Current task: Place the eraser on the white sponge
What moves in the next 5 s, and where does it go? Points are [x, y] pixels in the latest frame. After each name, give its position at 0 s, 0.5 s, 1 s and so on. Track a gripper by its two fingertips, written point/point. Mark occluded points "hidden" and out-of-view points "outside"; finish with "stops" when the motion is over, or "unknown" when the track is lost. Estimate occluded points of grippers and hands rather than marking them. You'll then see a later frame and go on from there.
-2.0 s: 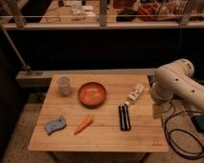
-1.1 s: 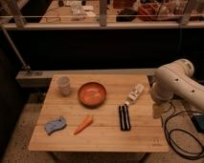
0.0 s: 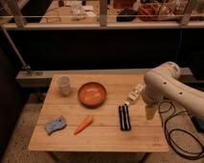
robot's right gripper: [150, 118]/[142, 96] [148, 119]/[138, 98] [144, 119]/[134, 101] [141, 118]/[132, 105] [140, 119]/[128, 104] [135, 116]/[128, 107] [133, 116]/[128, 111] [136, 121]/[125, 109] [136, 123]/[122, 109] [136, 124]/[120, 108] [135, 123]/[118, 108]

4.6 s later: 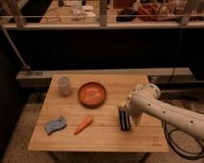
robot's right gripper: [136, 124]/[119, 108] [136, 123]/[118, 108] [134, 122]/[116, 109] [134, 122]/[115, 110] [133, 122]/[114, 112] [132, 122]/[112, 113] [132, 123]/[112, 115] [132, 123]/[112, 116] [131, 123]/[111, 116] stops

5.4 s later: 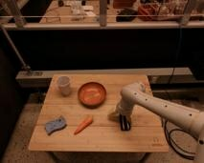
black striped eraser: [125, 118] [124, 117] [122, 117] [121, 116] [122, 116] [122, 115] [122, 114] [119, 113] [112, 112] [102, 113] [95, 114]
robot's right gripper: [129, 124]/[110, 117] [126, 123]/[112, 119] [121, 121]/[118, 120] [122, 120]/[121, 119] [122, 120]/[121, 119] [123, 119]/[121, 119] [123, 118]/[122, 118] [120, 117]/[118, 117] [113, 117]/[112, 116] [103, 116]/[102, 116] [98, 117]/[94, 117]

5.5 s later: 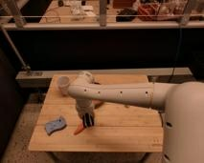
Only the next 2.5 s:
black striped eraser: [87, 115] [79, 115] [74, 116] [68, 116] [67, 116] [65, 116]
robot's right gripper: [88, 118]/[86, 118] [79, 118]/[78, 118] [74, 118]/[73, 119] [70, 119]/[69, 119] [68, 119]/[67, 119] [66, 119]/[65, 120]

